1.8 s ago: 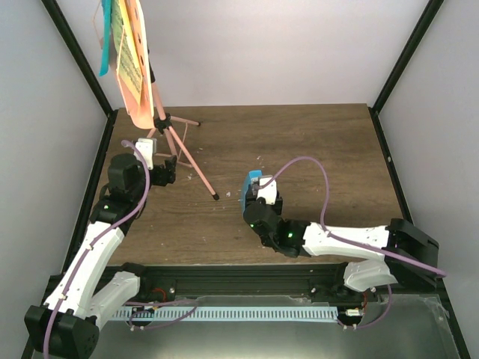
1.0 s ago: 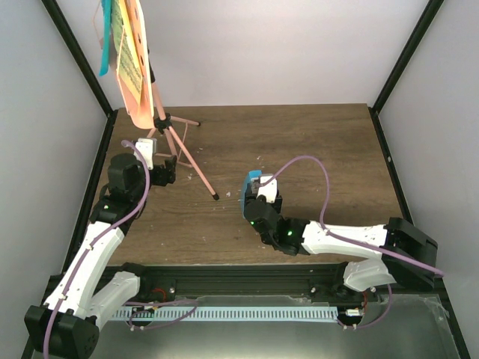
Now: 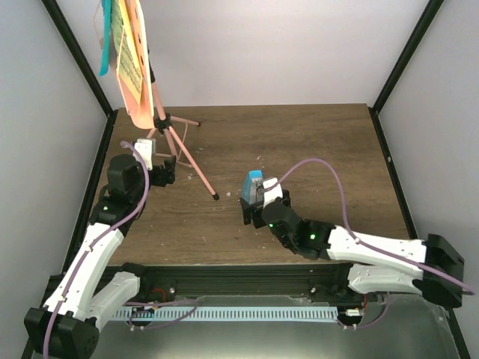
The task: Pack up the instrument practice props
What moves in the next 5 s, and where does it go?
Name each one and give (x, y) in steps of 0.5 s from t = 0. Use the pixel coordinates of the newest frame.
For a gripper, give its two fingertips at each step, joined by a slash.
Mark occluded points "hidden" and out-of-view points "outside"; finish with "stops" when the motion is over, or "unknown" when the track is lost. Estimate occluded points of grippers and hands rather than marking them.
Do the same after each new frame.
robot's left gripper: (149, 154)/(175, 157) (175, 162)/(197, 167) (209, 204)/(224, 205) (224, 215)/(236, 216) (233, 209)/(243, 210) (249, 214)/(259, 217) (234, 215)/(248, 220) (243, 164)/(263, 181) (261, 167)/(275, 187) (263, 171)/(270, 182) (255, 172)/(266, 181)
robot's right gripper: (241, 200)/(269, 189) (261, 191)/(285, 187) (284, 204)/(300, 210) (282, 207)/(295, 215) (284, 202)/(297, 209) (291, 201)/(304, 208) (294, 198)/(311, 207) (293, 192)/(314, 200) stops

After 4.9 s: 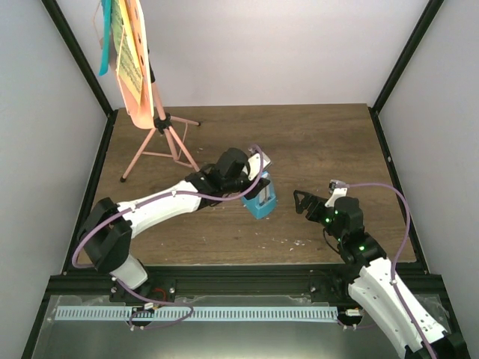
blue metronome: (260, 195) (252, 194) (252, 194) (252, 194) (256, 189) (295, 169) (321, 163) stops
pink tripod music stand: (150, 96) (150, 96) (150, 96) (144, 99) (145, 99) (145, 99) (145, 99) (145, 99) (146, 99) (157, 99) (198, 97)
blue sheet of music: (106, 34) (106, 34) (106, 34) (105, 37) (104, 37) (104, 37) (104, 37) (104, 37) (105, 37) (115, 36) (158, 33)
yellow sheet of music: (127, 48) (127, 48) (127, 48) (119, 47) (121, 49) (122, 50) (122, 50) (122, 50) (123, 50) (136, 51) (188, 55)
robot's left gripper: (258, 171)/(268, 182) (248, 172)/(262, 178) (230, 157)/(256, 168) (166, 159)/(190, 159) (154, 169)/(180, 170) (153, 174)/(179, 172) (167, 182)/(186, 177) (171, 169)/(182, 159) (180, 153)/(186, 148) (188, 152)/(190, 152) (211, 161)/(214, 161)
robot's right gripper: (295, 192)/(316, 198) (291, 195)/(312, 201) (271, 197)/(290, 188) (243, 182)/(256, 165) (244, 177)/(256, 164) (288, 153)/(306, 151) (315, 149)/(342, 153) (324, 124)/(354, 128) (309, 151)/(333, 150) (305, 166)/(327, 165) (304, 171)/(326, 170)

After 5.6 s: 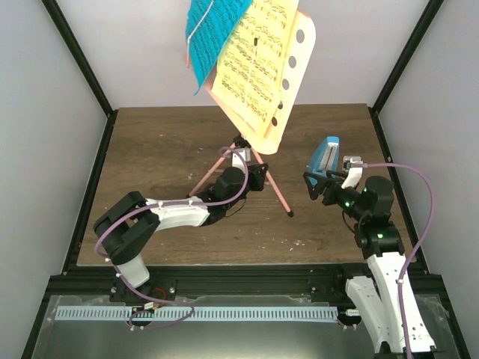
pink tripod music stand: (251, 93) (251, 93) (251, 93) (251, 93) (251, 93) (251, 93) (250, 92) (242, 86) (230, 84) (237, 78) (244, 74)
blue sheet of music: (213, 30) (213, 30) (213, 30) (213, 30) (213, 30) (213, 30) (210, 31) (197, 37) (180, 45) (193, 48) (205, 49)
yellow sheet of music: (254, 59) (254, 59) (254, 58) (254, 58) (254, 58) (254, 58) (255, 58) (258, 58) (254, 57) (271, 49) (284, 43)
robot's left gripper: (263, 165)/(266, 165) (252, 168)/(270, 170) (210, 160)/(225, 168) (208, 156)/(221, 162) (218, 146)/(227, 152) (230, 152)/(237, 158) (229, 155)/(234, 159) (223, 161)/(226, 164) (219, 170)/(223, 171) (237, 165)/(242, 165) (236, 166)/(258, 168)
robot's right gripper: (305, 174)/(327, 172) (306, 174)/(328, 172) (297, 183)/(316, 178) (289, 192)/(305, 189) (287, 201)/(302, 204) (288, 200)/(303, 205) (288, 200)/(304, 205) (289, 199)/(304, 204) (291, 199)/(306, 205) stops

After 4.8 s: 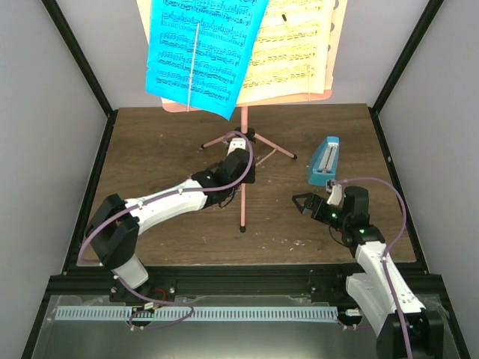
blue sheet of music: (204, 49) (205, 49) (206, 49) (206, 49) (206, 49) (207, 49) (209, 49) (210, 49) (212, 49) (218, 46) (292, 40)
robot's left gripper: (243, 162)/(248, 162) (219, 162)/(243, 164) (178, 161)/(197, 164) (186, 135)/(196, 145) (178, 91)/(190, 93) (190, 78)/(197, 77) (197, 68)/(202, 67) (200, 63)/(203, 62) stops
robot's right gripper: (293, 198)/(309, 205) (287, 185)/(302, 188) (232, 204)/(244, 190) (230, 138)/(242, 121) (233, 94)/(247, 90) (230, 71)/(240, 69) (228, 61)/(235, 60) (230, 60)/(233, 59) (233, 58)/(233, 58) (233, 57)/(233, 57) (294, 56)/(294, 56)

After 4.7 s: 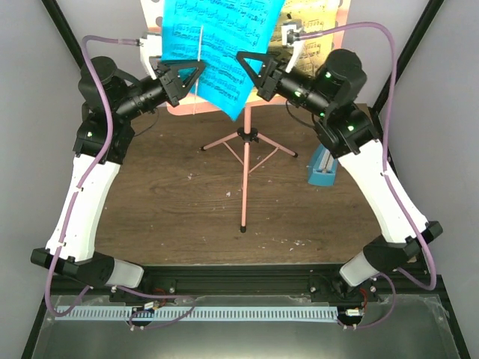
blue sheet of music: (219, 45) (310, 45) (327, 79) (280, 160) (280, 201) (307, 210) (323, 214) (329, 214) (324, 207) (325, 211) (325, 213)
robot's left gripper: (201, 64)/(201, 65) (199, 63)/(199, 63) (193, 71)/(206, 74) (183, 117)/(196, 132) (182, 164)/(199, 171) (166, 163)/(190, 169) (158, 164)/(183, 170) (157, 165)/(182, 171) (157, 166)/(182, 171) (152, 165)/(178, 169) (153, 165)/(179, 170)
robot's right gripper: (239, 54)/(239, 54) (326, 65)/(326, 65) (324, 117)/(324, 117) (290, 178)/(290, 178) (291, 211)/(291, 211) (319, 222)/(319, 222) (332, 228)/(332, 228) (328, 231)/(328, 231) (327, 214)/(329, 227) (346, 182)/(358, 208) (291, 168)/(307, 175)

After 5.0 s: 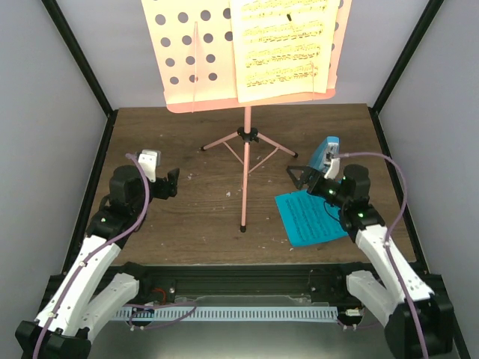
pink tripod music stand: (248, 75) (248, 75) (248, 75) (247, 75) (242, 77) (224, 83) (220, 81) stops
yellow sheet of music: (284, 45) (284, 45) (284, 45) (284, 45) (276, 46) (247, 57) (241, 55) stops
robot's left gripper: (153, 165)/(179, 170) (152, 165)/(178, 169) (151, 165)/(177, 169) (151, 165)/(177, 169) (151, 165)/(177, 170) (151, 165)/(177, 169) (150, 165)/(177, 169) (145, 165)/(173, 169) (143, 165)/(171, 168) (145, 150)/(170, 153) (172, 132)/(189, 136)
robot's right gripper: (288, 168)/(303, 173) (267, 136)/(278, 132) (246, 126)/(253, 113) (237, 122)/(239, 114) (234, 124)/(236, 119) (216, 124)/(220, 121) (208, 124)/(229, 112) (228, 153)/(253, 138) (290, 155)/(317, 152) (314, 129)/(337, 129) (313, 128)/(323, 121)

